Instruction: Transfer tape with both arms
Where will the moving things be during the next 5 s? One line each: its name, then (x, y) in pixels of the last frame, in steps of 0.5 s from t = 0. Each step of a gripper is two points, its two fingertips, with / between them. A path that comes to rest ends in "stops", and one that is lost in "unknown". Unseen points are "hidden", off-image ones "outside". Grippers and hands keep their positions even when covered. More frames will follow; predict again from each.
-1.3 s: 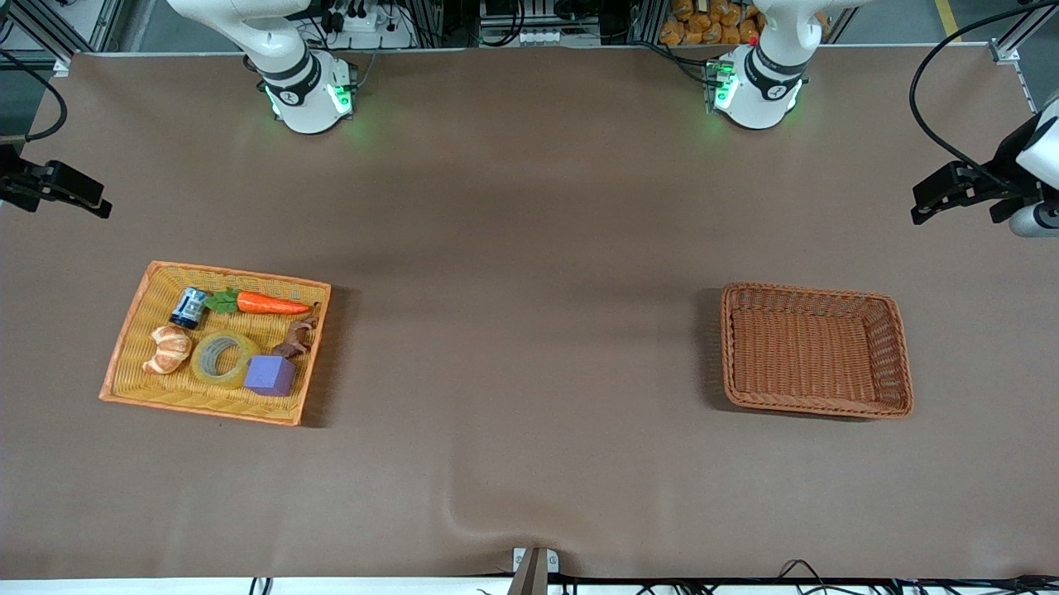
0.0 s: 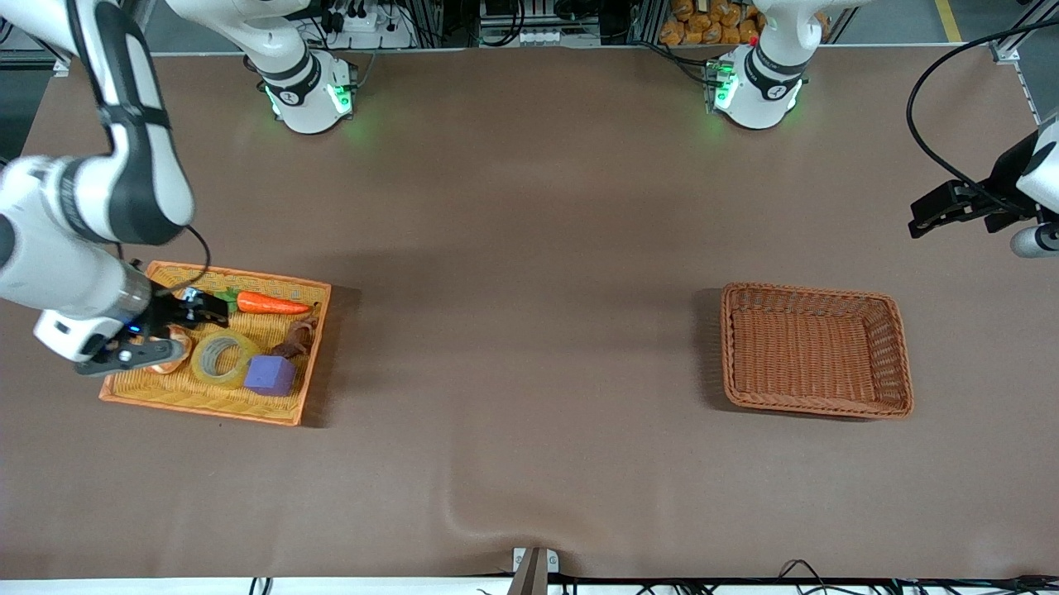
yellow tape roll: (225, 359) (225, 359) (225, 359) (234, 353) (257, 339) (280, 325) (453, 301) (549, 294) (571, 297) stops
robot's left gripper: (914, 233)/(984, 227) (910, 235)/(978, 229) (908, 235)/(977, 229) (907, 235)/(975, 229) (905, 236)/(973, 230) (903, 237)/(971, 231) (902, 238)/(969, 232) (901, 238)/(968, 232) (890, 240)/(955, 235) (826, 260)/(887, 257) (720, 291)/(774, 288)
robot's right gripper: (170, 335)/(223, 323) (203, 352)/(247, 330) (222, 352)/(259, 332) (235, 348)/(245, 342) (209, 345)/(220, 339) (280, 300)/(293, 294) (481, 279)/(493, 277) (574, 285)/(585, 285) (579, 296)/(600, 296) (435, 296)/(490, 294) (198, 249)/(259, 243)

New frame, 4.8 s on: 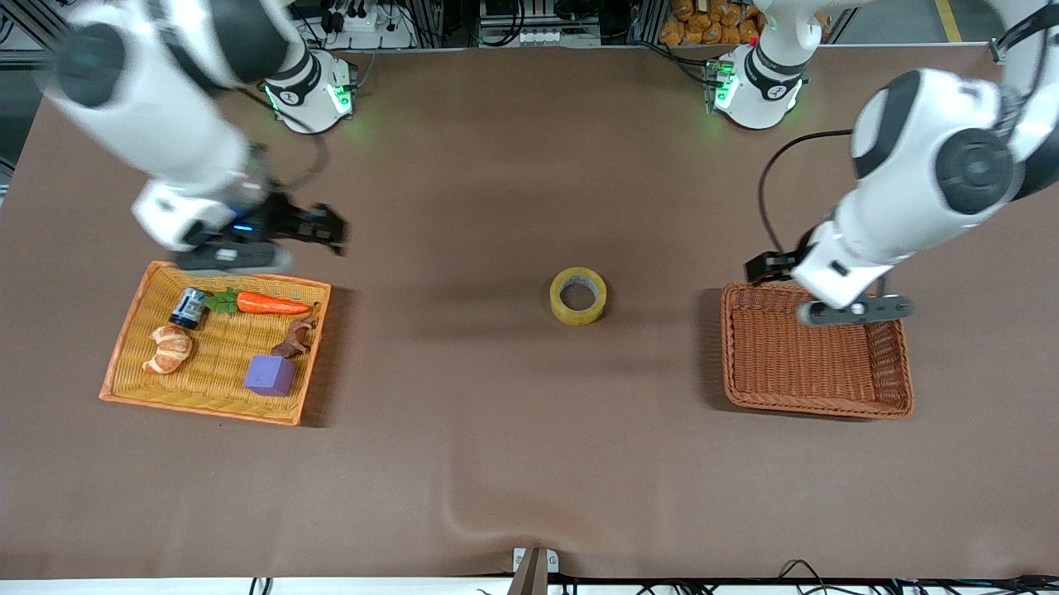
yellow tape roll: (577, 296) (577, 296) (577, 296) (577, 296) (575, 305) (630, 323) (750, 337) (801, 336) stops
robot's left gripper: (753, 283)/(810, 279) (653, 310)/(701, 309) (596, 304)/(641, 300) (572, 308)/(609, 302) (586, 306)/(596, 304) (631, 315)/(642, 312) (789, 337)/(800, 333) (823, 331)/(834, 328) (814, 341)/(853, 330) (883, 299)/(944, 286) (923, 231)/(993, 216)
robot's right gripper: (276, 254)/(335, 250) (81, 249)/(147, 242) (42, 234)/(108, 232) (42, 234)/(107, 232) (42, 236)/(107, 234) (35, 237)/(102, 235) (39, 240)/(105, 238) (42, 243)/(108, 241) (39, 246)/(105, 244) stops

